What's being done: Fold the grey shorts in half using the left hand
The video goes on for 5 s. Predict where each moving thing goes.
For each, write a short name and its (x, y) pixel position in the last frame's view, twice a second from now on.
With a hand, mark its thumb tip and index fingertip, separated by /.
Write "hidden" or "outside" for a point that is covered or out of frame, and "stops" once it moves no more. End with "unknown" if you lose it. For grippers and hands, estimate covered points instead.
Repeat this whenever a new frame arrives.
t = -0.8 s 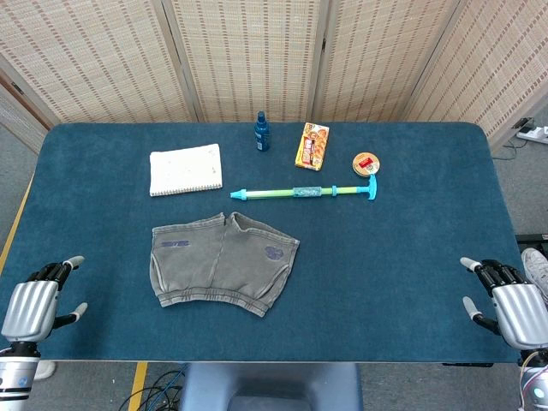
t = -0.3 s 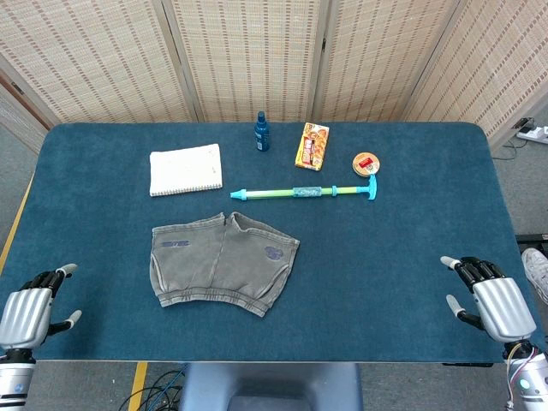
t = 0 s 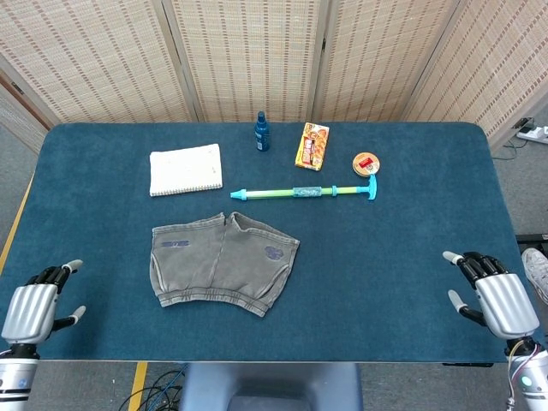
grey shorts: (223, 262) (223, 262) (223, 262) (223, 262) (224, 262) (225, 262) (226, 262) (230, 262) (241, 263) (250, 264) (253, 265)
left robot hand: (84, 307)/(81, 262) (118, 285)/(128, 249) (132, 276)/(145, 245) (145, 271)/(159, 244) (155, 271)/(170, 243) (161, 269)/(176, 243) (166, 266)/(178, 244) (180, 264)/(193, 244) (212, 264)/(226, 245) (247, 275)/(261, 259) (270, 283)/(283, 265)
right robot hand: (450, 292)/(444, 254) (456, 289)/(450, 250) (459, 292)/(453, 252) (461, 293)/(456, 254) (462, 293)/(457, 254) (462, 292)/(457, 253) (462, 292)/(456, 253) (465, 292)/(460, 253) (471, 294)/(468, 254) (478, 297)/(476, 257) (483, 299)/(482, 259)

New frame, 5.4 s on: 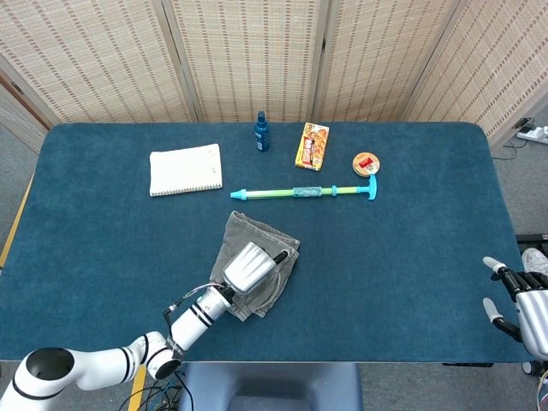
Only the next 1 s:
left robot hand: (275, 276)/(288, 253) (224, 262)/(236, 225) (147, 269)/(151, 227)
right robot hand: (485, 300)/(485, 259) (483, 300)/(481, 259) (475, 299)/(471, 259)

